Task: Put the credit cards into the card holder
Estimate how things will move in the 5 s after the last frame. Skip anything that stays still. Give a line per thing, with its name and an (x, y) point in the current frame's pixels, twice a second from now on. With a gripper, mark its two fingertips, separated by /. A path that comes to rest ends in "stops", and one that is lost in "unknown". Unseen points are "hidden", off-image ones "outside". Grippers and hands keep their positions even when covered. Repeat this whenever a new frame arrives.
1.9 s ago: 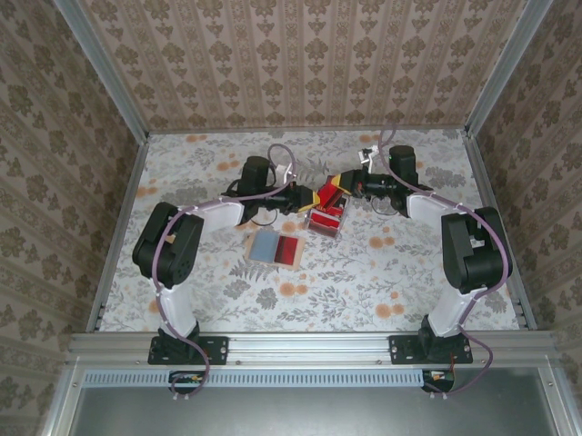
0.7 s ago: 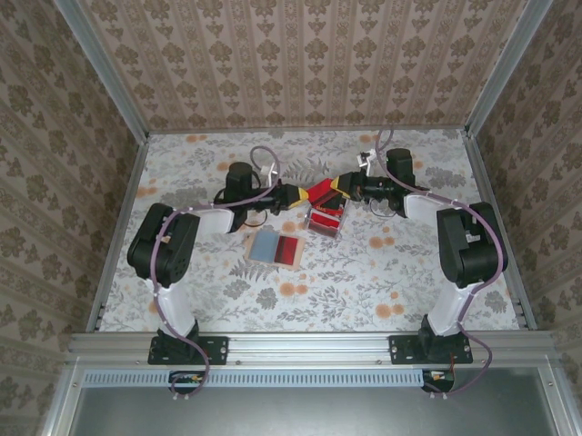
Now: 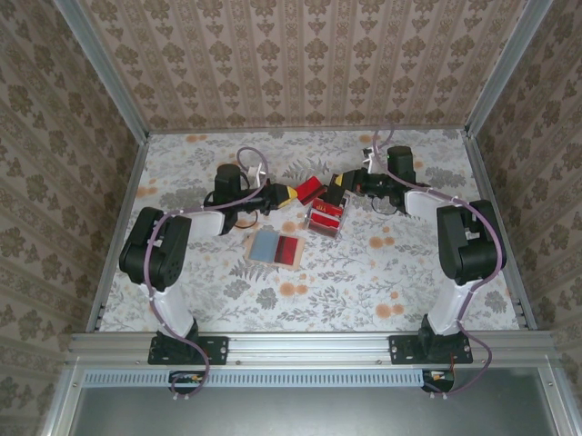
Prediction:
red credit card: (309, 190) (309, 190) (309, 190) (309, 190) (309, 190) (309, 190) (312, 184) (315, 173) (316, 172) (316, 182) (297, 223)
robot's left gripper: (295, 195)/(295, 195) (295, 195)/(295, 195) (295, 195)/(295, 195) (295, 195)/(295, 195) (295, 196)/(295, 196) (294, 196)/(294, 196) (297, 192)/(297, 192) (303, 180)/(303, 180) (305, 182)/(305, 182) (304, 184)/(305, 182) (257, 215)/(262, 211)
robot's right gripper: (336, 181)/(337, 181) (326, 183)/(326, 182) (332, 184)/(333, 183) (337, 178)/(338, 177) (337, 180)/(338, 180) (335, 183)/(344, 179) (339, 168)/(350, 167) (330, 181)/(334, 188) (323, 175)/(325, 182) (318, 175)/(318, 176) (288, 229)/(288, 229)

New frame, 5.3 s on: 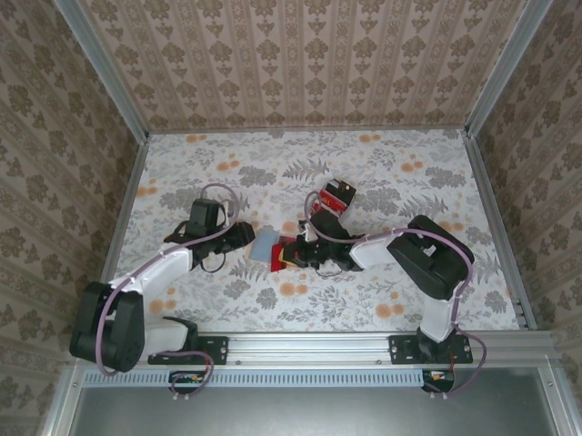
red credit card: (280, 257) (280, 254) (276, 247) stops
robot's left gripper: (244, 237)/(252, 233) (245, 249)/(253, 247) (249, 249)/(253, 248) (249, 249)/(252, 247) (249, 249)/(252, 248) (249, 249)/(252, 248) (245, 249)/(248, 248) stops
robot's right gripper: (281, 257)/(281, 258) (281, 257)/(282, 257) (276, 248)/(276, 248) (274, 245)/(275, 245) (275, 243)/(276, 244) (267, 241)/(273, 244) (279, 246)/(289, 248) (282, 249)/(287, 249) (280, 246)/(282, 247) (275, 245)/(278, 247) (279, 246)/(280, 246)

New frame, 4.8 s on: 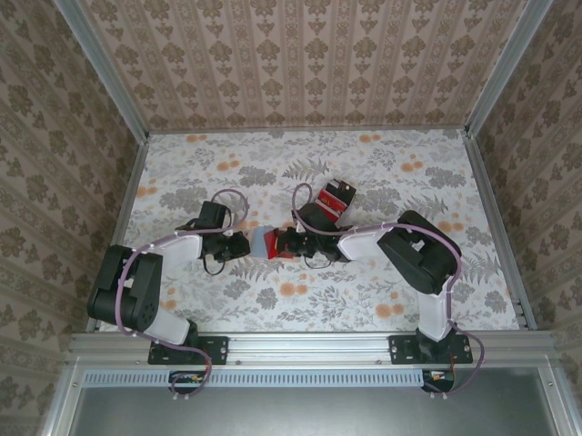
beige card holder with blue sleeves: (274, 243) (276, 243) (276, 242) (279, 242) (281, 243) (282, 243) (283, 243) stops
robot's left gripper: (244, 251)/(247, 250) (245, 251)/(248, 250) (246, 251)/(249, 250) (246, 251)/(249, 250) (247, 251)/(250, 250) (247, 251)/(250, 250) (249, 250)/(252, 249) (249, 250)/(254, 249) (248, 244)/(262, 242) (251, 242)/(264, 241) (256, 239)/(256, 239)
robot's right gripper: (277, 246)/(277, 246) (280, 244)/(281, 245) (279, 243)/(280, 243) (271, 243)/(274, 245) (278, 243)/(290, 245) (287, 238)/(289, 238) (281, 244)/(283, 243) (279, 245)/(283, 244) (276, 246)/(286, 244) stops

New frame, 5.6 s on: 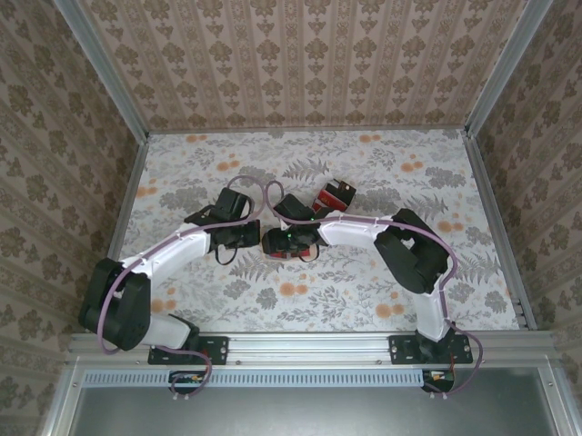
red credit card: (276, 244) (276, 243) (273, 243) (270, 243) stops
beige card holder with blue sleeves: (288, 243) (287, 243) (284, 243) (281, 243) (279, 243) stops
robot's left gripper: (256, 237)/(256, 237) (256, 236)/(256, 236) (251, 238)/(251, 238) (245, 241)/(245, 241) (246, 240)/(246, 240) (248, 237)/(248, 237) (250, 237)/(250, 237) (248, 234)/(248, 234) (249, 230)/(249, 230) stops
robot's right gripper: (267, 248)/(284, 246) (267, 246)/(283, 244) (269, 245)/(279, 244) (275, 246)/(283, 246) (270, 243)/(279, 243) (267, 245)/(274, 245) (264, 247)/(271, 247) (266, 245)/(276, 246) (258, 242)/(269, 245) (255, 241)/(264, 245) (261, 243)/(270, 248)

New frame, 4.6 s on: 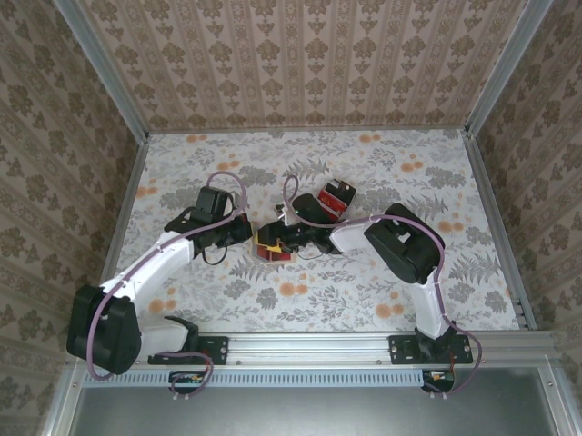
red credit card: (264, 244) (267, 243) (271, 242) (274, 242) stops
robot's left gripper: (249, 231)/(249, 231) (249, 228)/(249, 228) (251, 227)/(251, 227) (256, 228)/(256, 228) (251, 228)/(251, 228) (254, 226)/(254, 226) (249, 219)/(249, 219) (247, 219)/(247, 219) (249, 221)/(249, 221) (250, 220)/(250, 220) (236, 232)/(236, 232)
robot's right gripper: (255, 241)/(264, 245) (264, 244)/(272, 248) (279, 247)/(280, 248) (274, 244)/(277, 245) (271, 241)/(275, 242) (268, 239)/(271, 240) (270, 237)/(276, 240) (265, 235)/(274, 240) stops

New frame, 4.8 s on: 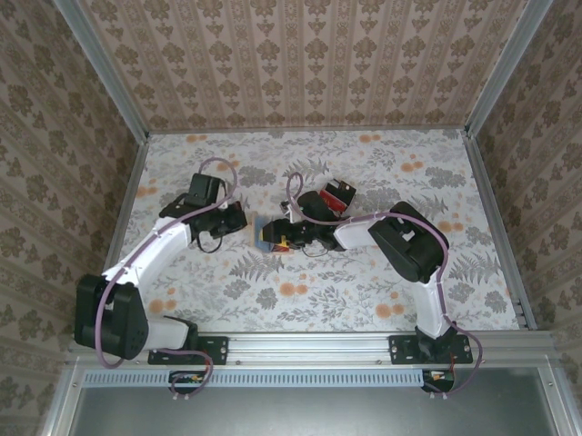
black credit card: (338, 193) (338, 193) hidden hidden (338, 193) (338, 188) (336, 182) (331, 180) (310, 201) (301, 206) (296, 202)
robot's left gripper: (244, 222)/(244, 222) (230, 236)/(230, 236) (227, 241)/(235, 237) (227, 219)/(239, 214) (253, 220)/(264, 217) (255, 220)/(266, 217) (259, 218)/(269, 215) (282, 195)/(288, 194) (294, 194)/(297, 193) (300, 202)/(300, 202) (293, 198)/(293, 198)
robot's right gripper: (261, 238)/(273, 241) (266, 238)/(280, 242) (300, 223)/(318, 224) (345, 185)/(364, 186) (347, 188)/(358, 188) (346, 190)/(353, 190) (348, 187)/(349, 187) (337, 178)/(338, 178) (315, 199)/(316, 200) (314, 201)/(314, 201) (315, 196)/(321, 200)

